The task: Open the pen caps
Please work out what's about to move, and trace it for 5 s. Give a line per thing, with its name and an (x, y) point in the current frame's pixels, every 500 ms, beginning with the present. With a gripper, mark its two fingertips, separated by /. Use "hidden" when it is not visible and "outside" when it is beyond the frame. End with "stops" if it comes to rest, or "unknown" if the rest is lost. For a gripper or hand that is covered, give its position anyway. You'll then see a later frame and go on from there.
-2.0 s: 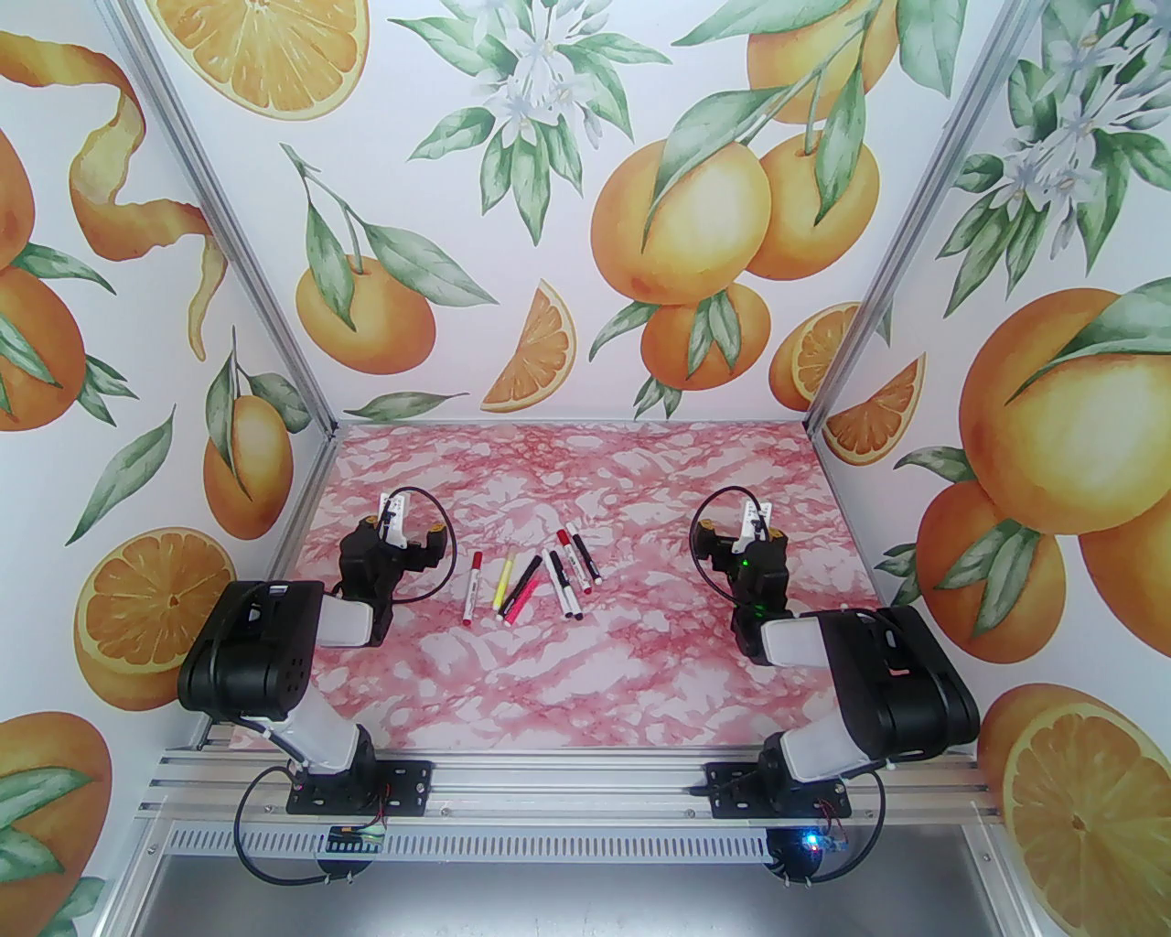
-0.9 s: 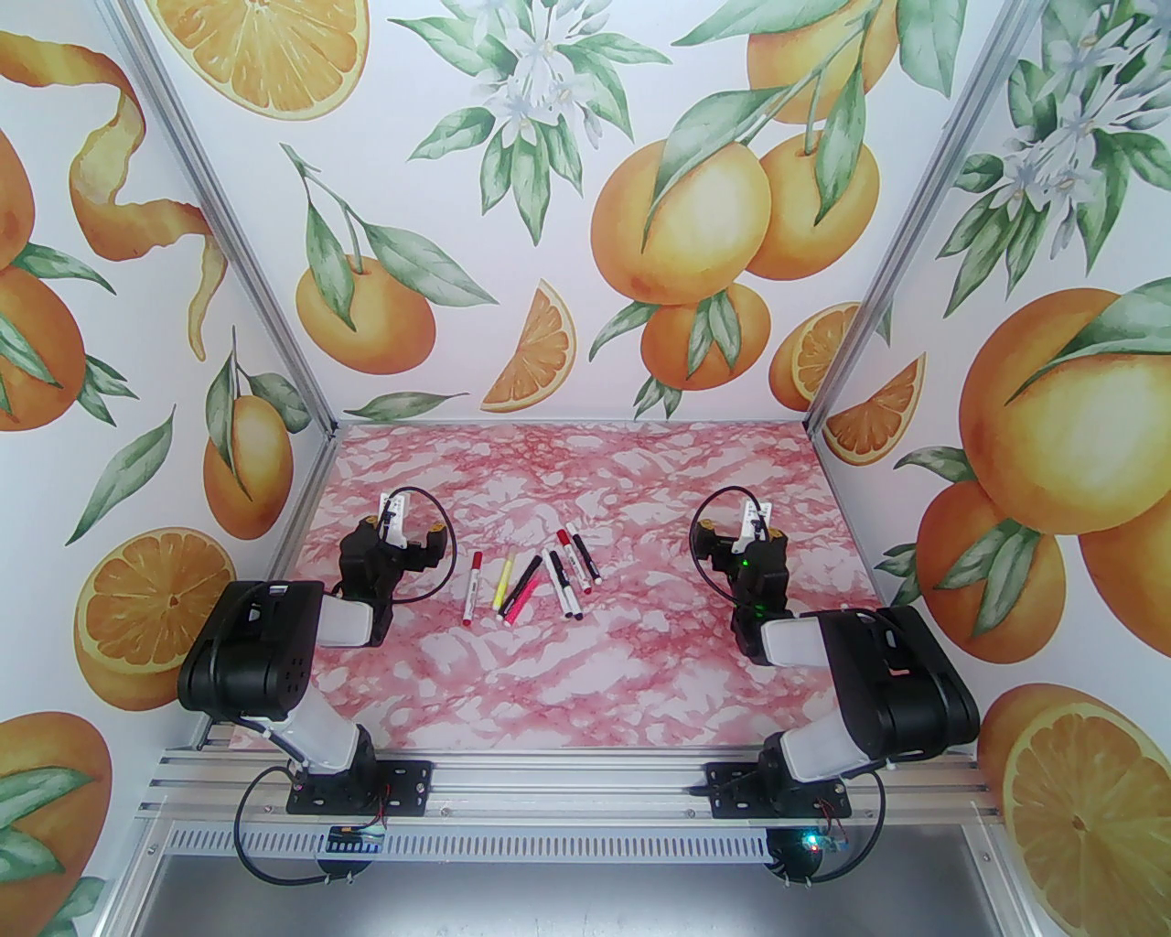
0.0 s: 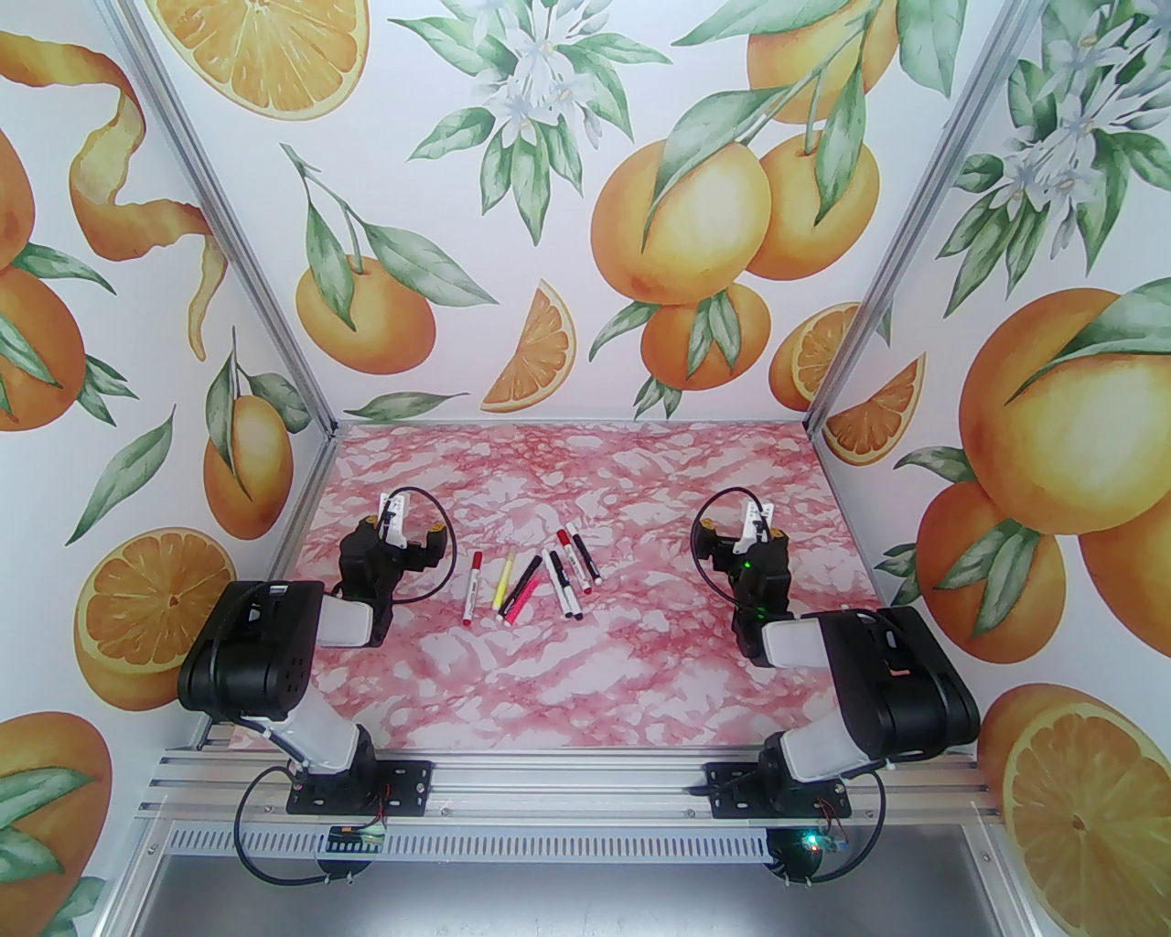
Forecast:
left gripper: (368, 523)/(439, 533) (366, 522)/(435, 531) (343, 500)/(425, 502) (363, 524)/(443, 532) (405, 563)/(465, 570) (438, 589)/(481, 591) (447, 588)/(486, 591) (453, 586)/(482, 590) (457, 586)/(482, 588) stops
right gripper: (706, 525)/(778, 534) (706, 527)/(779, 536) (699, 518)/(781, 526) (691, 537)/(773, 550) (692, 564)/(766, 587) (695, 584)/(763, 614) (689, 590)/(757, 620) (685, 593)/(753, 622) stops

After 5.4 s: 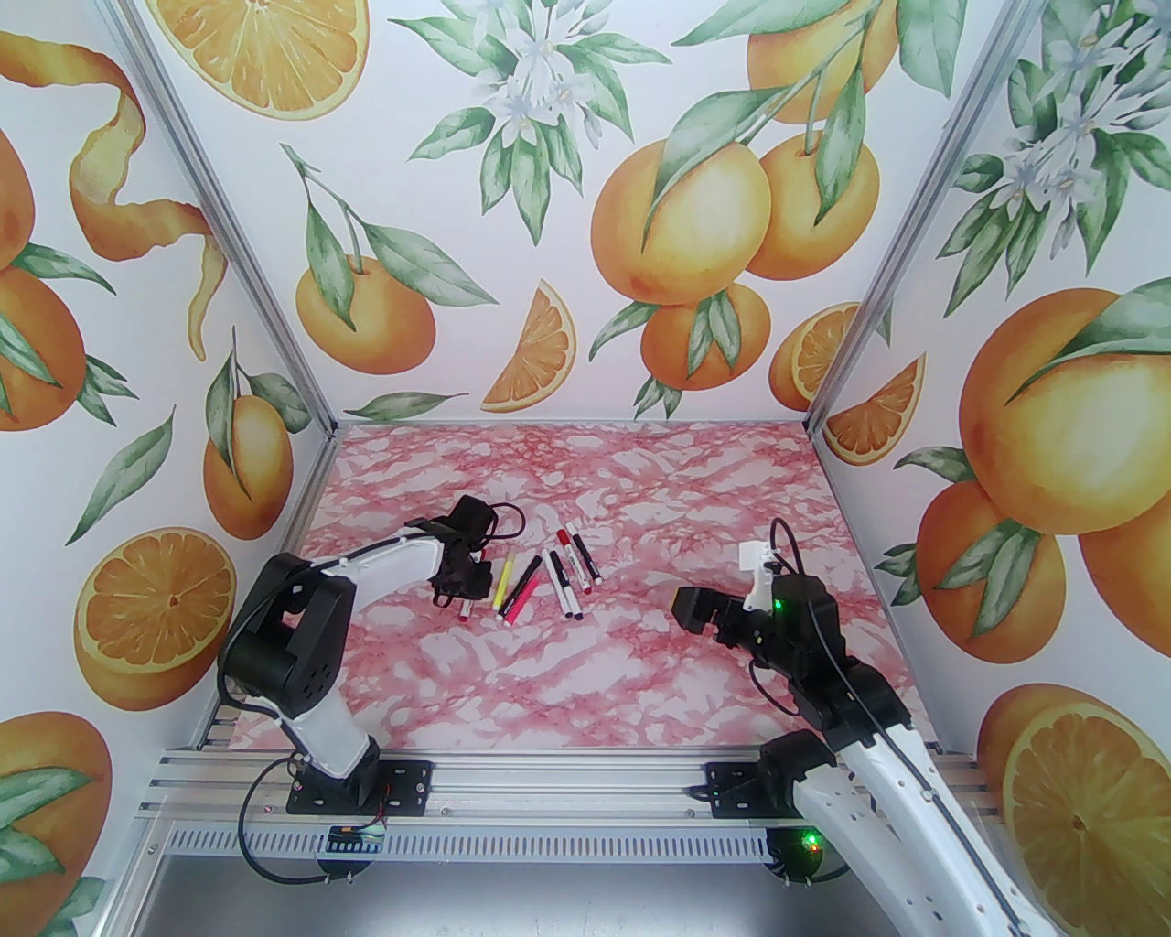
white marker with red end: (470, 589) (509, 551) (567, 578) (593, 584) (601, 586) (608, 592) (614, 596) stops
red marker cap: (479, 558) (523, 514) (578, 542) (617, 547) (626, 550) (635, 555) (642, 560) stops
left gripper: (465, 586)/(479, 589) (501, 547)/(516, 553) (560, 573)/(574, 578) (585, 578)/(598, 586) (593, 582)/(606, 590) (602, 587)/(615, 594) (609, 590)/(622, 598) stops
right gripper: (681, 595)/(748, 624) (679, 593)/(734, 630) (686, 582)/(721, 624) (679, 564)/(714, 608) (663, 544)/(694, 585) (650, 537)/(677, 575) (644, 540)/(666, 572) (642, 546)/(657, 567) stops

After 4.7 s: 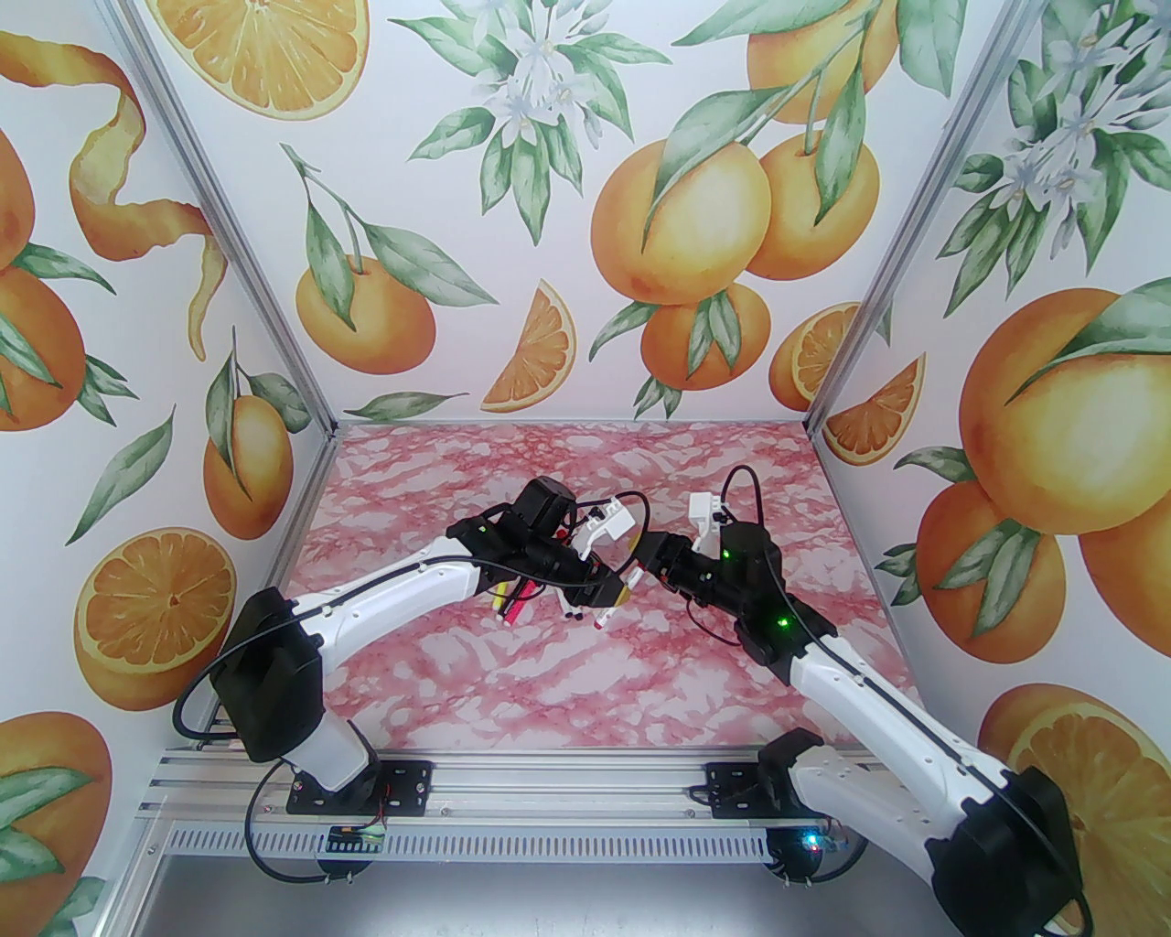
white marker with red end: (618, 597) (619, 596) (620, 595) (621, 595) (627, 597) (635, 601) (620, 597) (590, 585) (523, 575) (496, 584) (494, 590)
left gripper: (613, 591)/(626, 598) (617, 590)/(630, 598) (621, 588)/(635, 598) (623, 589)/(638, 598) (628, 592)/(642, 602) (634, 597)/(647, 608) (624, 604)/(639, 615) (589, 586)/(604, 595) (516, 579)/(532, 584) (489, 587)/(504, 591) (487, 590)/(502, 594)
right gripper: (642, 551)/(651, 562) (644, 550)/(653, 561) (645, 549)/(655, 560) (648, 549)/(657, 561) (653, 552)/(662, 564) (659, 557)/(668, 568) (684, 529)/(691, 540) (680, 536)/(687, 547) (664, 573)/(674, 580) (657, 592)/(667, 597) (653, 603)/(665, 606)

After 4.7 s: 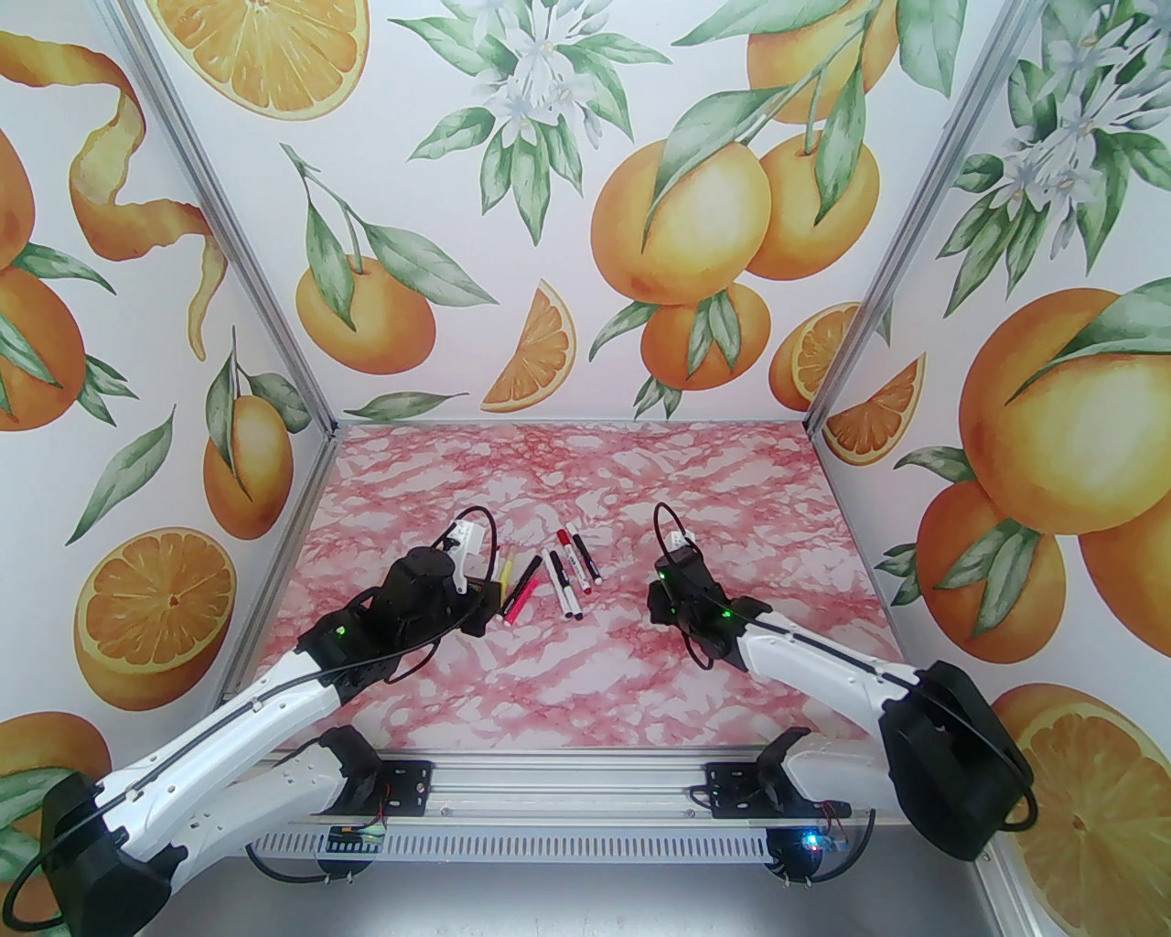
white marker with red end: (492, 587) (496, 591) (496, 591) (496, 591) (474, 599) (468, 598) stops
left gripper: (485, 589)/(500, 593) (489, 591)/(503, 595) (489, 591)/(504, 595) (490, 591)/(505, 595) (468, 594)/(485, 598) (461, 593)/(478, 597) (456, 595)/(470, 598) stops
right gripper: (655, 597)/(666, 600) (651, 608)/(664, 609) (650, 610)/(666, 612) (650, 613)/(668, 615) (641, 589)/(690, 594) (639, 589)/(703, 598) (631, 598)/(699, 609) (629, 604)/(697, 617) stops

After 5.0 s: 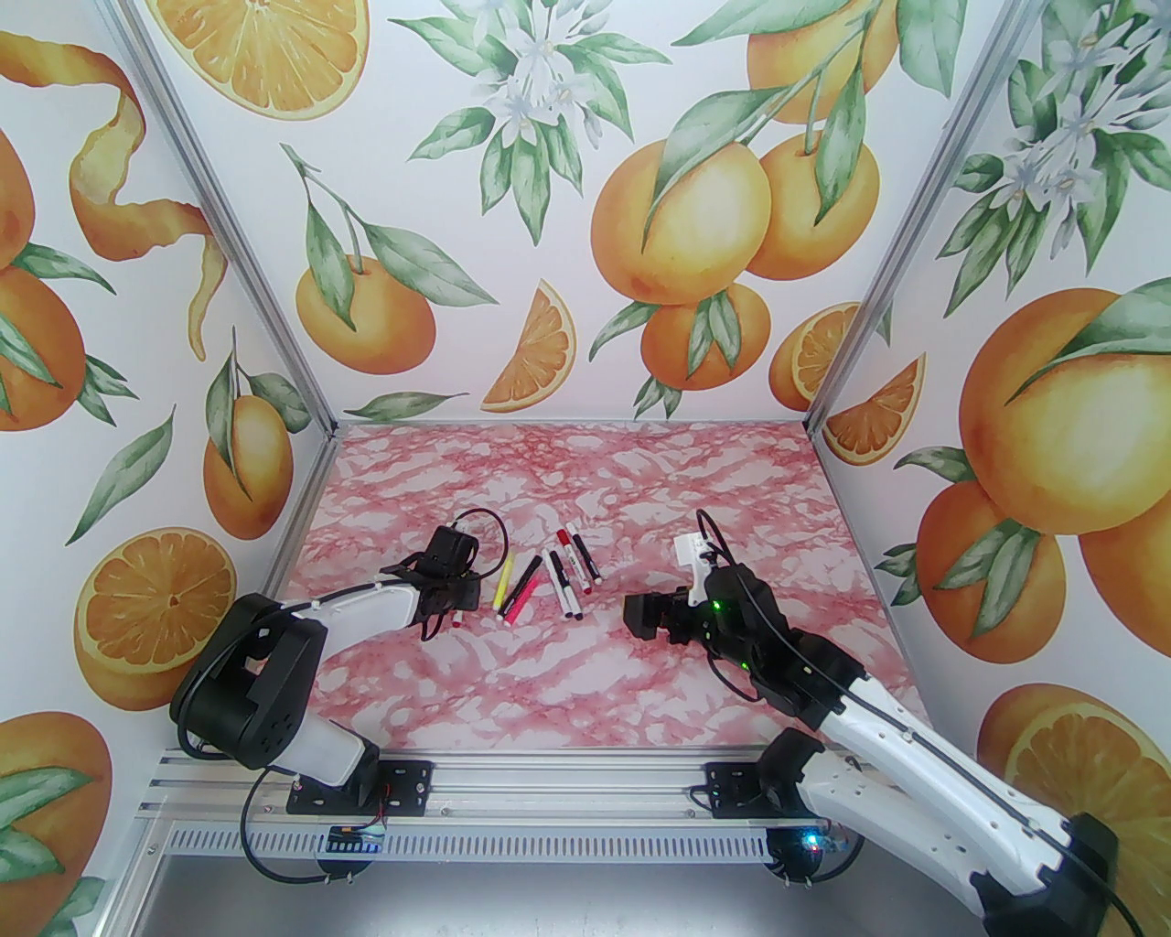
yellow highlighter: (501, 586) (501, 586) (501, 586) (501, 586) (500, 585) (515, 584) (549, 585) (583, 585) (601, 588) (608, 592) (612, 592)
yellow highlighter cap: (509, 562) (509, 562) (509, 562) (509, 562) (509, 561) (526, 559) (564, 558) (602, 557) (621, 560) (629, 564) (632, 565)
left gripper: (448, 593)/(474, 597) (452, 567)/(489, 571) (472, 573)/(505, 577) (486, 577)/(514, 581) (492, 578)/(512, 582) (509, 578)/(525, 583) (543, 578)/(557, 584) (576, 578)/(589, 585) (594, 581)/(607, 588) (603, 584)/(616, 592) (607, 585)/(620, 593)
right gripper: (629, 608)/(697, 620) (631, 608)/(699, 620) (632, 609)/(700, 622) (634, 610)/(701, 624) (634, 612)/(700, 628) (631, 601)/(690, 621) (626, 575)/(671, 602) (622, 549)/(652, 583) (622, 542)/(642, 573) (624, 547)/(638, 567) (627, 549)/(636, 561)

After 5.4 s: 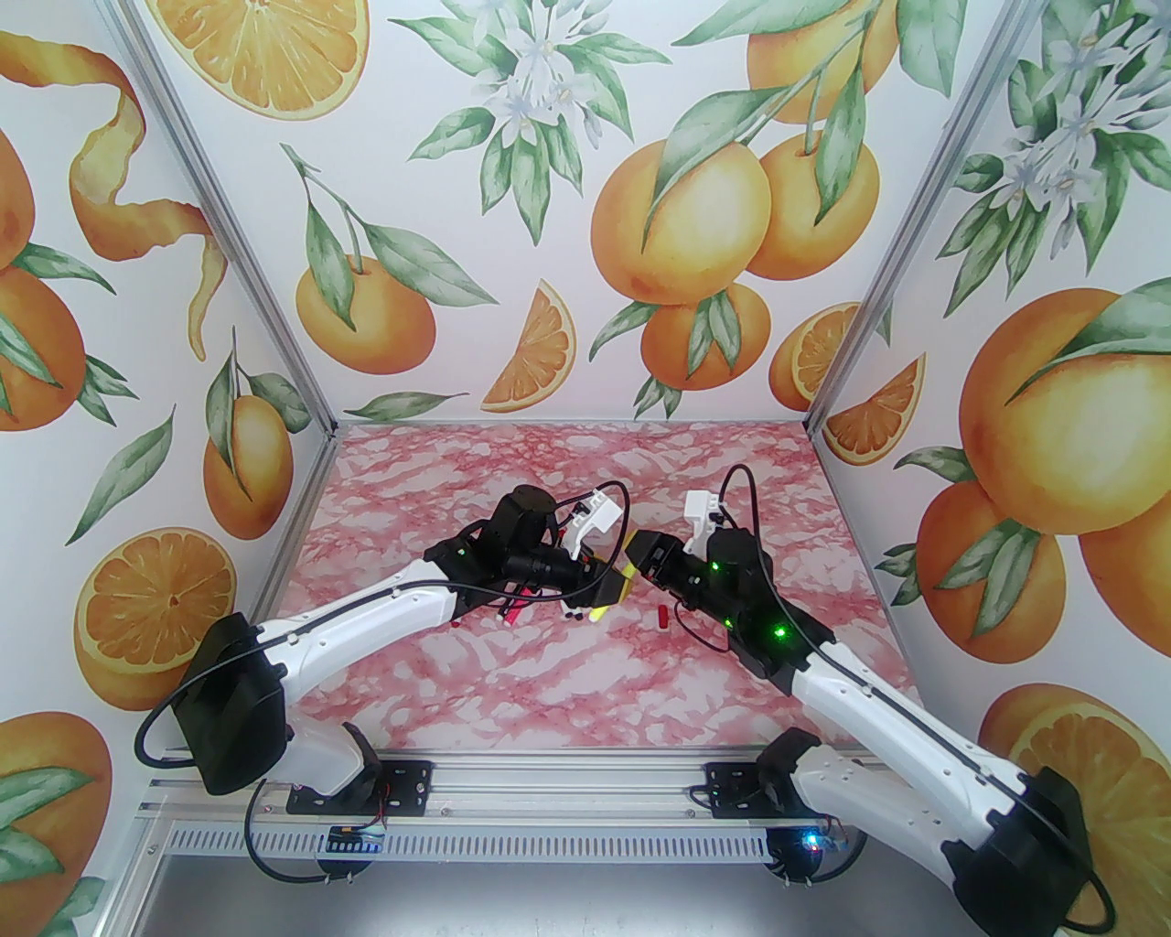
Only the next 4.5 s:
yellow highlighter: (613, 591) (615, 592) (617, 594) (617, 596) (610, 601) (604, 606) (563, 582) stops
left gripper: (611, 584)/(624, 593) (615, 586)/(628, 596) (619, 588)/(633, 598) (621, 590)/(635, 601) (613, 596)/(627, 607) (606, 602)/(618, 613) (562, 580)/(577, 589) (553, 578)/(567, 587) stops
right gripper: (631, 545)/(640, 558) (634, 547)/(643, 559) (636, 548)/(646, 561) (641, 547)/(650, 560) (651, 535)/(660, 548) (662, 523)/(670, 536) (675, 586)/(685, 594) (675, 603)/(686, 607) stops

